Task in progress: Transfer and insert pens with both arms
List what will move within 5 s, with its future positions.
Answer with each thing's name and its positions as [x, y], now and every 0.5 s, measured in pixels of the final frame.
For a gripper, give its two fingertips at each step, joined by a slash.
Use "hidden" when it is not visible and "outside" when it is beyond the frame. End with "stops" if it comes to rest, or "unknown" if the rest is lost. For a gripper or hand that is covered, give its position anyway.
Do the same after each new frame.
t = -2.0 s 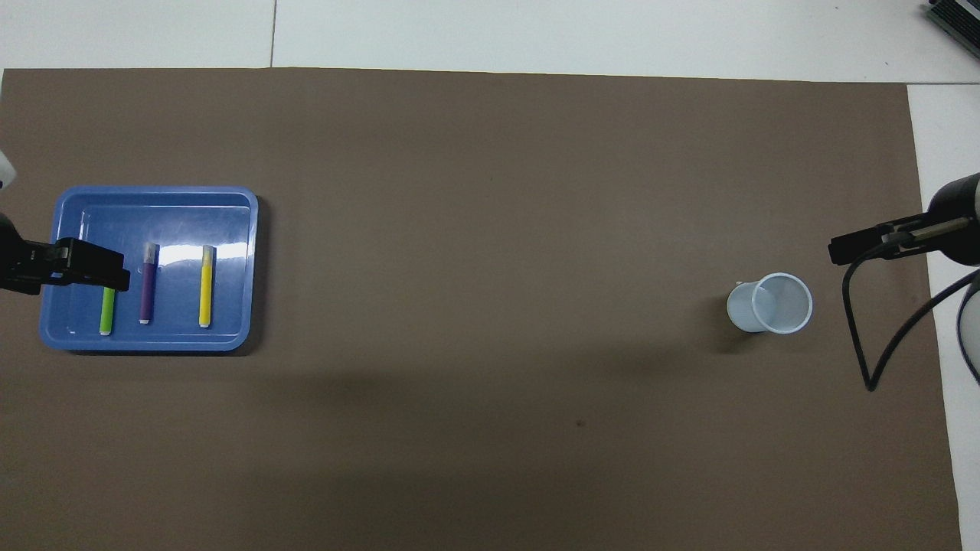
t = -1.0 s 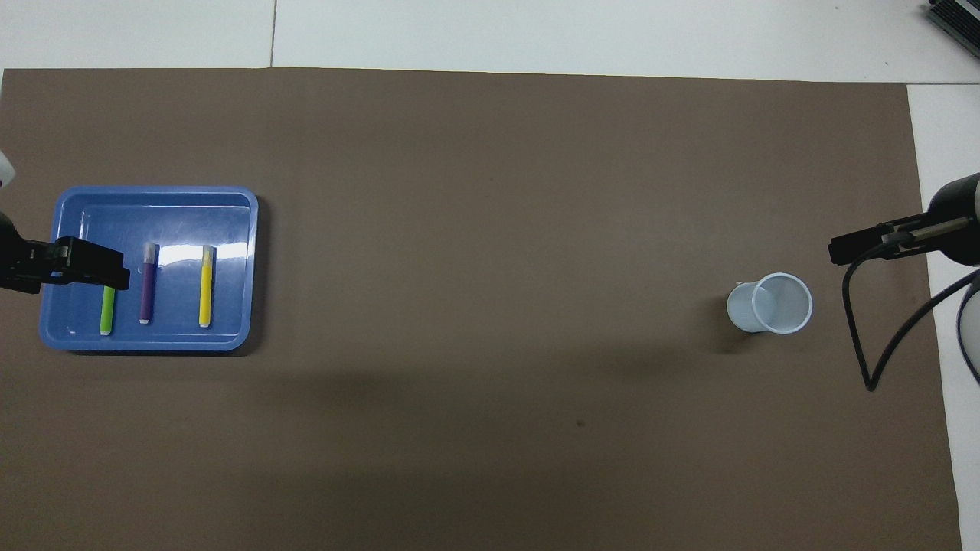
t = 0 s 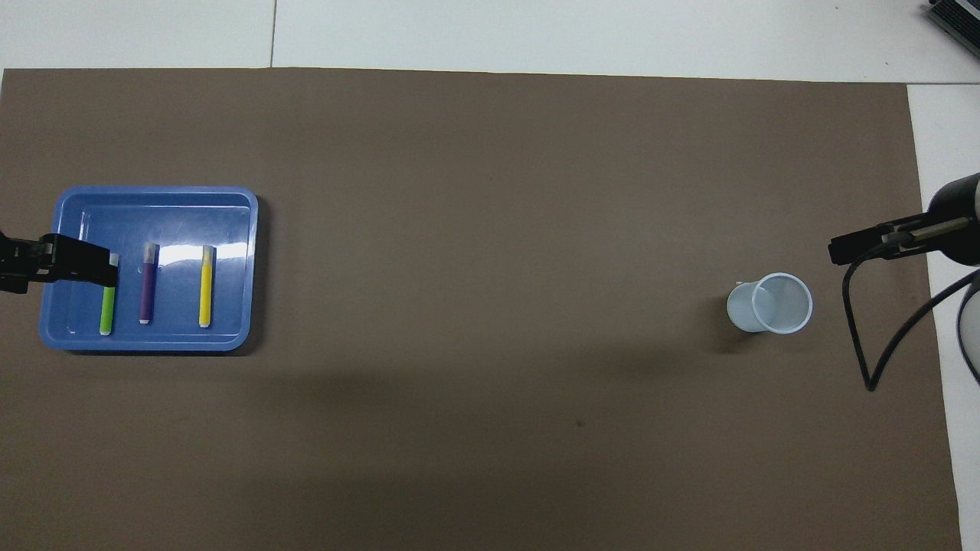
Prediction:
yellow pen: [207, 286] [207, 286] [207, 286] [207, 286] [207, 286] [207, 286] [207, 286] [205, 286] [201, 285] [205, 279] [222, 268]
robot's left gripper: [107, 276]/[22, 283] [125, 266]/[46, 273] [148, 268]/[75, 276] [177, 264]/[110, 272] [188, 255]/[127, 264] [208, 250]/[152, 258] [220, 267]/[166, 275] [217, 271]/[178, 278] [204, 270]/[194, 272] [207, 270]/[197, 272] [221, 245]/[212, 249]
robot's right gripper: [921, 236]/[839, 252] [921, 236]/[839, 252] [921, 236]/[839, 252] [921, 236]/[839, 252] [921, 236]/[839, 252] [921, 236]/[839, 252] [921, 236]/[839, 252] [921, 236]/[839, 252] [907, 244]/[827, 262] [856, 257]/[784, 275] [784, 263]/[716, 275]

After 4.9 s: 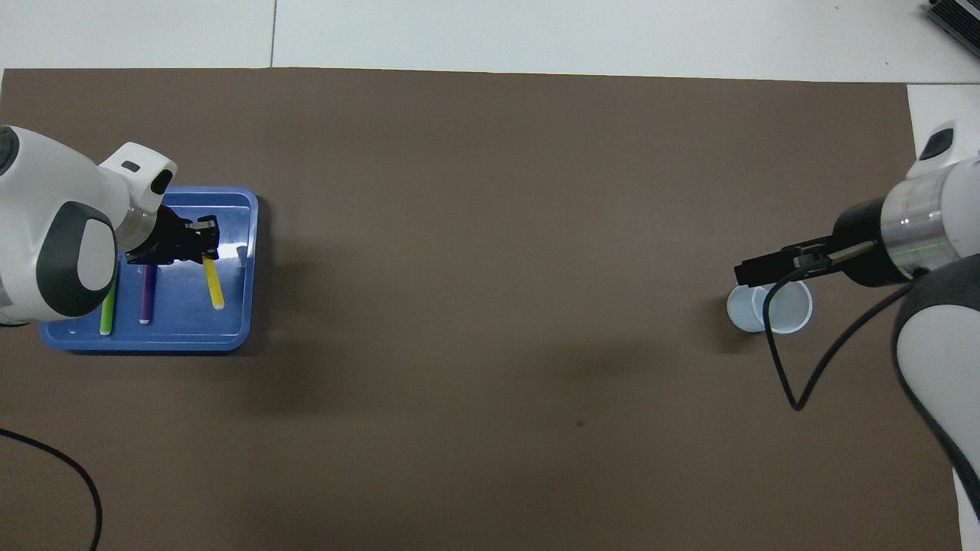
yellow pen: [210, 272] [252, 257] [324, 253] [369, 266] [394, 282] [396, 293] [395, 293] [395, 292] [395, 292] [409, 288] [421, 286]
robot's left gripper: [211, 252]/[202, 256] [247, 235]/[239, 242] [316, 237]/[311, 247] [355, 245]/[352, 257] [396, 276]/[395, 288] [392, 282]/[392, 294] [393, 280]/[393, 293] [393, 280]/[392, 293] [394, 281]/[393, 294] [393, 277]/[393, 292] [391, 263]/[392, 306]
robot's right gripper: [809, 259]/[743, 275] [736, 270]/[672, 271] [672, 277]/[613, 263] [628, 290]/[575, 262] [517, 296]/[469, 255] [459, 315]/[412, 272] [448, 320]/[402, 276] [440, 314]/[406, 280] [425, 303]/[411, 288] [423, 296]/[415, 286] [431, 291]/[423, 281]

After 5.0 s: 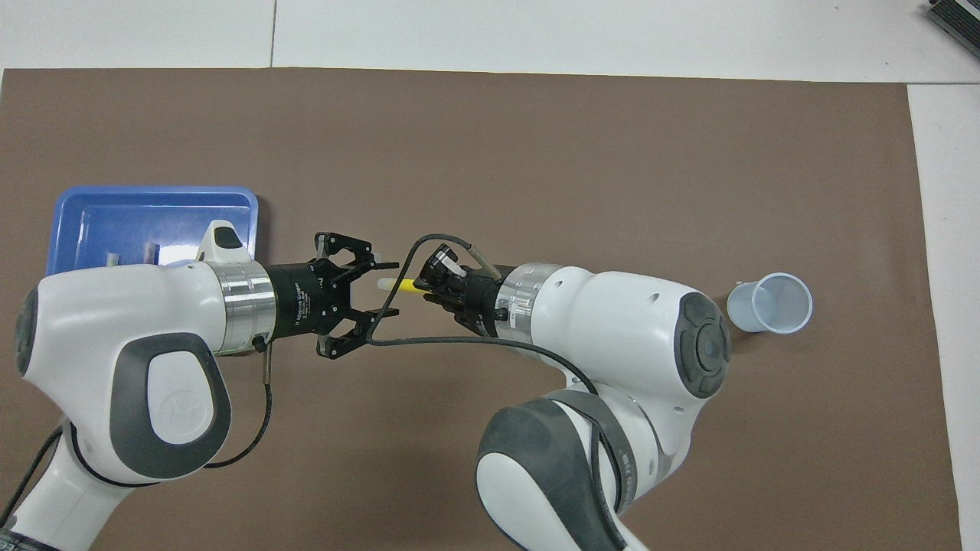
yellow pen: [421, 286] [521, 306] [686, 306] [775, 291] [787, 290] [779, 294] [771, 310] [771, 313] hidden hidden hidden
purple pen: [149, 283] [149, 283] hidden [149, 283] [149, 283] [149, 283] [149, 283] [149, 283] [151, 283] [154, 275] [194, 271]
robot's left gripper: [391, 263]/[392, 306] [386, 277]/[379, 311] [313, 306]/[290, 327] [215, 307]/[184, 315] [138, 298]/[105, 302] [138, 281]/[108, 282] [153, 271]/[123, 273] [158, 269]/[134, 270] [154, 268]/[144, 268] [155, 260]/[145, 261] [197, 253]/[188, 258]
robot's right gripper: [431, 291]/[423, 281] [527, 306]/[516, 302] [674, 295]/[663, 301] [790, 248]/[782, 259] [803, 265]/[796, 276] [808, 279]/[800, 290] [811, 261]/[780, 300] [772, 257]/[729, 299] [695, 278]/[642, 296] [640, 294]/[585, 288] [567, 314]/[512, 288]

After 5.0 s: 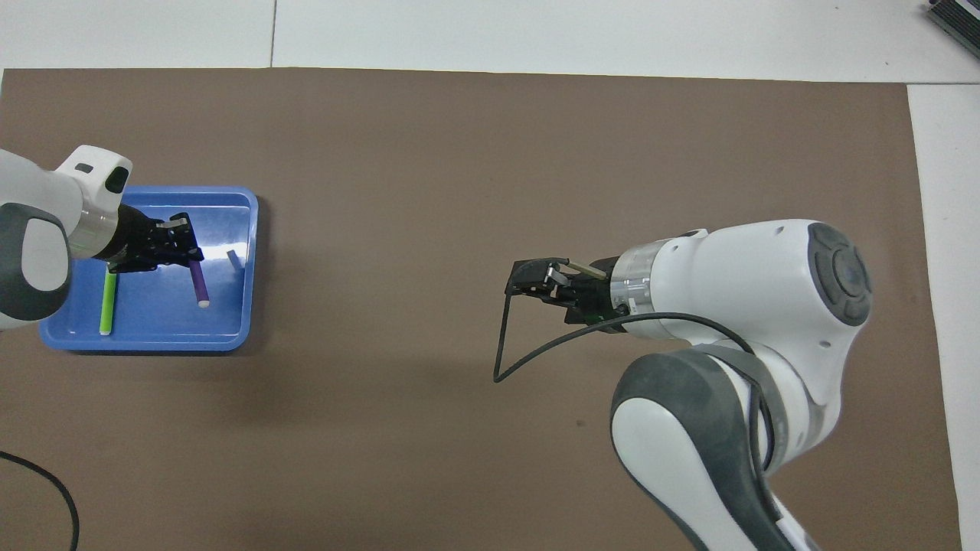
purple pen: [194, 271] [236, 257] [283, 242] [315, 242] [349, 264] [365, 279] [366, 282] [368, 283] [378, 284] [415, 293] [493, 309]
robot's left gripper: [197, 253]/[188, 258] [238, 247]/[233, 257] [287, 235]/[285, 247] [316, 231]/[316, 244] [353, 258]/[354, 270] [361, 270]/[362, 283] [363, 271]/[364, 284] [365, 273]/[366, 286] [366, 274]/[367, 287] [353, 250]/[359, 296] [320, 261]/[312, 305]
robot's right gripper: [567, 314]/[512, 288] [550, 322]/[497, 289] [540, 323]/[488, 289] [510, 317]/[464, 274] [483, 297]/[444, 241] [423, 308]/[380, 258] [412, 305]/[377, 265] [402, 288]/[388, 272] [399, 284]/[390, 275] [411, 292]/[402, 284] [497, 308]/[485, 306]

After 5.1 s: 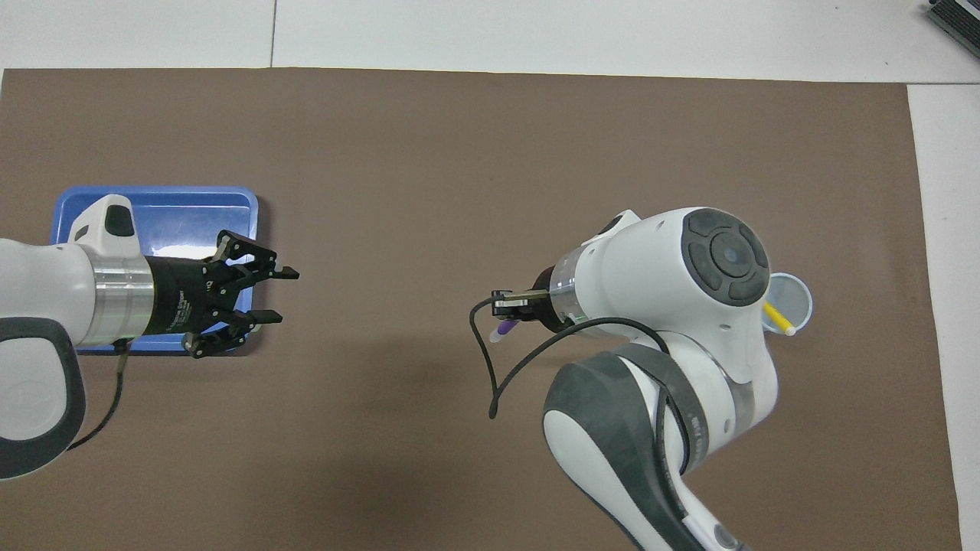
purple pen: [519, 314] [705, 306] [770, 289] [785, 289] [776, 295] [769, 297] hidden hidden hidden hidden hidden
green pen: hidden [109, 294] [109, 294] [109, 294] [109, 294] [109, 294] [107, 293] [104, 293] [109, 292] [128, 280] [185, 267]
robot's left gripper: [287, 273]/[272, 313] [198, 314]/[168, 331] [107, 325]/[70, 329] [91, 304]/[50, 304] [99, 291]/[61, 288] [121, 284]/[86, 280] [120, 279]/[91, 276] [109, 276]/[98, 274] [114, 277]/[104, 276] [131, 260]/[120, 262] [180, 244]/[172, 252]
robot's right gripper: [529, 312]/[517, 313] [703, 295]/[692, 302] [782, 262]/[774, 273] [803, 271]/[795, 281] [801, 279]/[789, 293] [790, 266]/[763, 296] [732, 274]/[694, 300] [685, 288]/[632, 302] [655, 298]/[600, 299] [618, 307]/[563, 294] [581, 313]/[527, 289]

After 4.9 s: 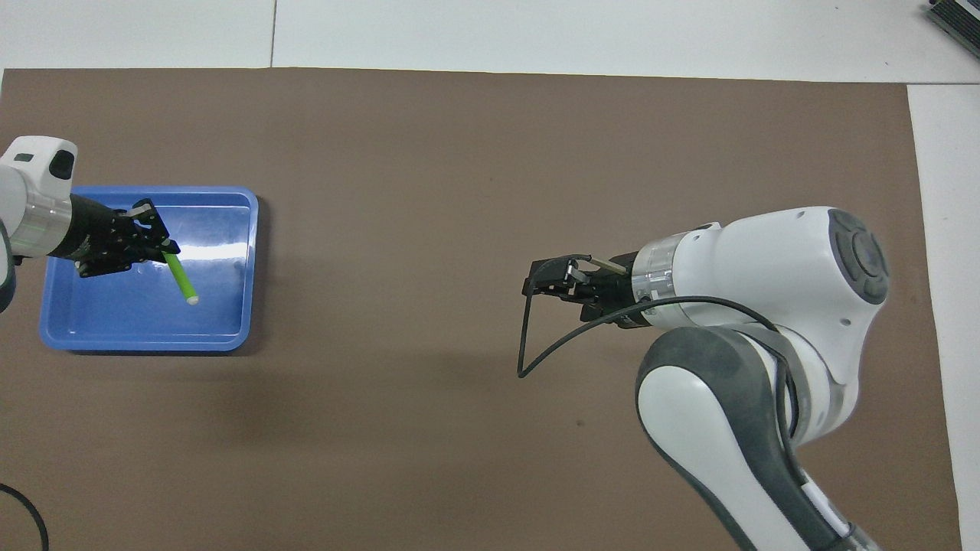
green pen: [176, 269] [237, 254] [288, 258] [335, 282] [360, 294] stops
robot's left gripper: [171, 247]/[162, 254] [231, 233]/[225, 244] [281, 246]/[278, 259] [330, 276]/[330, 290] [351, 284]/[353, 299] [355, 285]/[356, 299] stops
robot's right gripper: [584, 312]/[530, 289] [575, 315]/[522, 289] [571, 313]/[519, 286] [556, 311]/[509, 275] [457, 317]/[415, 271] [417, 333]/[372, 284] [410, 325]/[376, 288] [397, 305]/[389, 296] stops

